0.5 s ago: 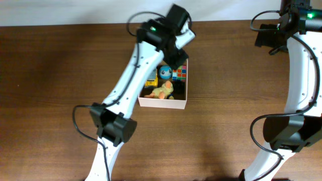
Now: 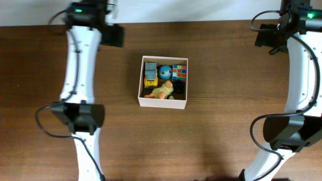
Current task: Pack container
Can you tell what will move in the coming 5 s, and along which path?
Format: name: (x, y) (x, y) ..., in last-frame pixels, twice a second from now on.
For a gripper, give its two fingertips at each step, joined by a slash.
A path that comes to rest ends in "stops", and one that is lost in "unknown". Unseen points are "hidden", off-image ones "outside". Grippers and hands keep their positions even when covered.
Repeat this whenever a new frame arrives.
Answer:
robot's left gripper: (96, 39)/(118, 41) (66, 41)/(92, 38) (63, 41)/(90, 39) (63, 41)/(90, 39) (53, 18)/(82, 12) (54, 60)/(83, 52) (61, 105)/(89, 97) (67, 121)/(93, 112) (63, 124)/(89, 115) stops

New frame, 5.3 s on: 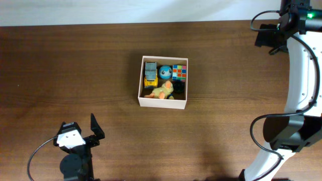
robot's right gripper: (262, 42)/(291, 48) (260, 42)/(289, 48) (250, 30)/(280, 36) (241, 68)/(272, 72) (226, 101)/(255, 98) (226, 110)/(254, 106) (223, 113)/(250, 109) (220, 115)/(246, 111) stops

